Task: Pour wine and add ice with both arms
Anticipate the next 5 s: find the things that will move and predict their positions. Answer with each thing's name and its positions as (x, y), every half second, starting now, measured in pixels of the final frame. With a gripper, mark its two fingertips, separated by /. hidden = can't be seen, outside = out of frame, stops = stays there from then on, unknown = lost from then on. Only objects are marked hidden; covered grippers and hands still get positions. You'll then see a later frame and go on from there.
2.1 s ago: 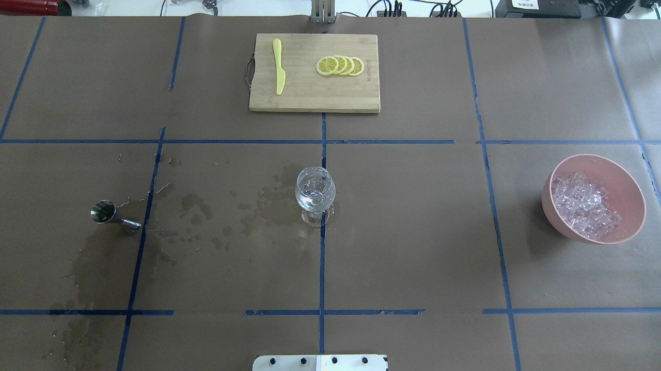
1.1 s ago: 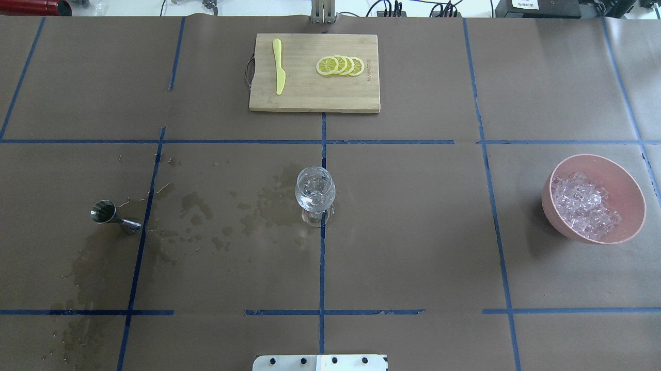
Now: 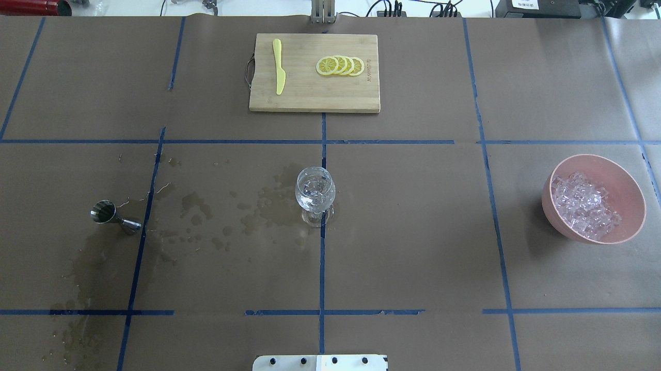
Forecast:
robot's left gripper: outside outside outside (35, 112)/(71, 125) (54, 152)/(94, 164) (73, 189)/(114, 200) (96, 204)/(135, 214) (100, 211)/(138, 220) (100, 213)/(137, 222) (107, 213)/(138, 220) (110, 211)/(135, 216)

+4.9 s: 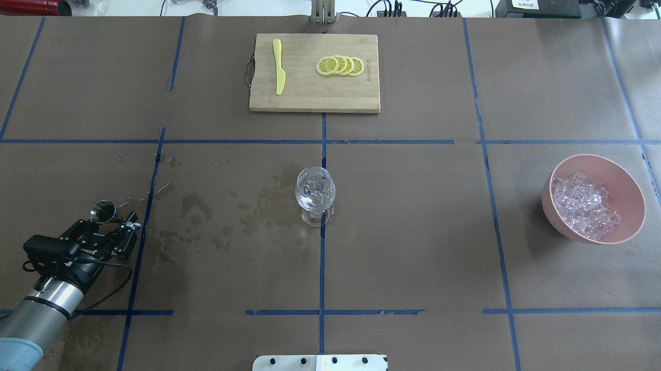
steel jigger: (116, 217) (116, 217) (115, 217) (113, 214) (106, 213) (108, 206) (141, 212) (190, 197) (224, 181) (248, 177) (278, 174)
robot's left gripper: (110, 211)/(135, 216) (111, 211)/(135, 216) (115, 213)/(134, 217) (119, 212)/(128, 214) (114, 209)/(122, 211) (116, 199)/(125, 204) (155, 204)/(163, 212) (204, 195)/(210, 204) (236, 183)/(240, 193) (274, 182)/(279, 191) (278, 184)/(284, 193)

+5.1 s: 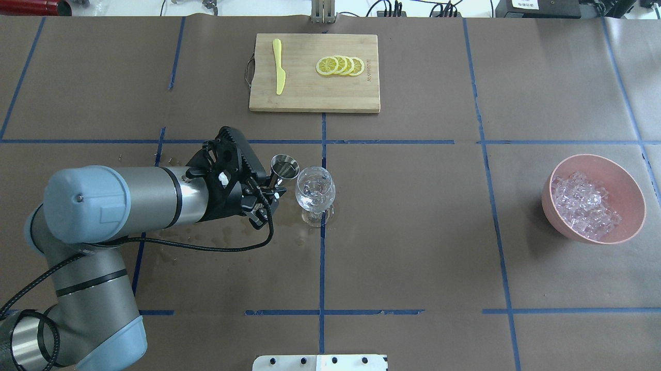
steel jigger: (282, 173) (287, 180) (289, 189) (291, 194) (293, 198) (293, 199) (293, 202) (293, 202) (293, 203) hidden hidden
robot's left gripper: (279, 184)/(285, 193) (279, 192)/(285, 200) (283, 204)/(288, 213) (281, 206)/(286, 215) (283, 206)/(289, 215) (281, 207)/(287, 216) (279, 208)/(285, 218) (284, 207)/(290, 217) (277, 210)/(283, 219) stops

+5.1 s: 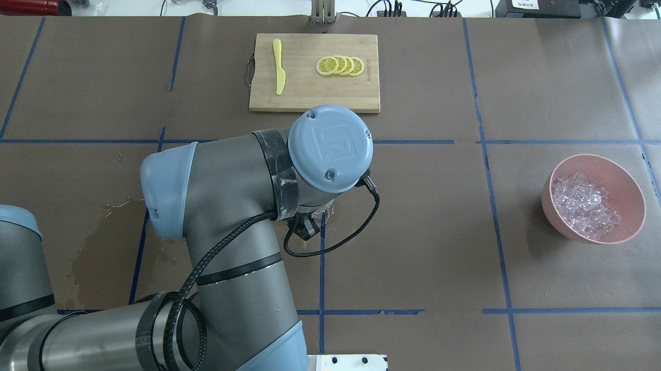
steel jigger: hidden hidden hidden hidden hidden (242, 167) (217, 166) (168, 160) (116, 158) (96, 177) (104, 200)
robot's left gripper: (276, 208)/(282, 217) (273, 205)/(278, 215) (274, 204)/(279, 214) (273, 201)/(279, 211) (259, 189)/(265, 199) (235, 168)/(241, 177) (213, 169)/(220, 177) (170, 170)/(178, 176) (113, 157)/(121, 162) (105, 176)/(114, 179) (109, 203)/(117, 206)

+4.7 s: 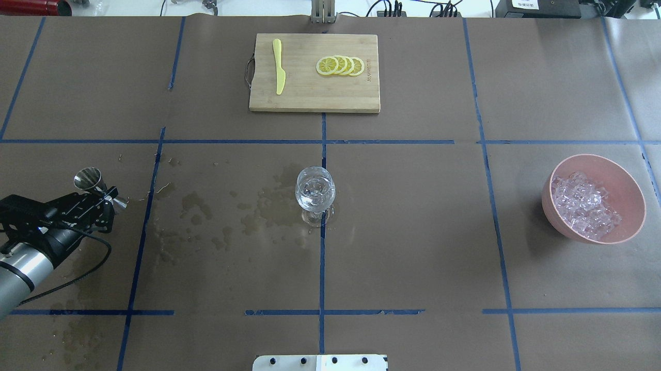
steel jigger: (99, 189) (106, 205) (113, 217) (119, 220) stops
robot's left gripper: (107, 187)/(116, 189) (111, 208)/(119, 211) (122, 215)/(130, 218) (126, 217)/(134, 219) (124, 217)/(135, 220) (114, 216)/(142, 224) (101, 211)/(138, 220) (93, 205)/(130, 212) (91, 200)/(128, 207) (91, 191)/(129, 204) (79, 149)/(119, 169)

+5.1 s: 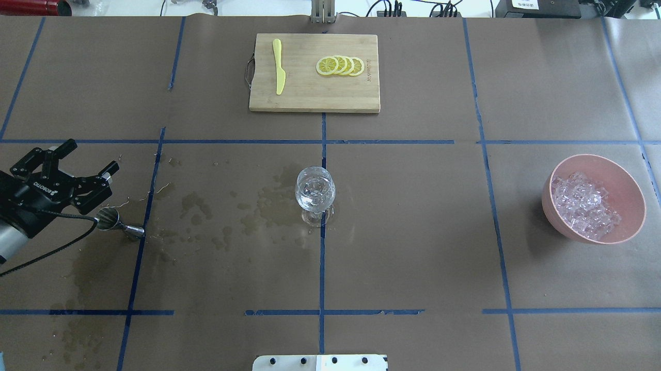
robot's left gripper: (77, 143)/(117, 164) (28, 98)/(65, 127) outside outside outside stops
robot's right gripper: outside outside outside outside outside outside (622, 170)/(658, 166) (592, 191)/(625, 188) (588, 203)/(612, 202) stops

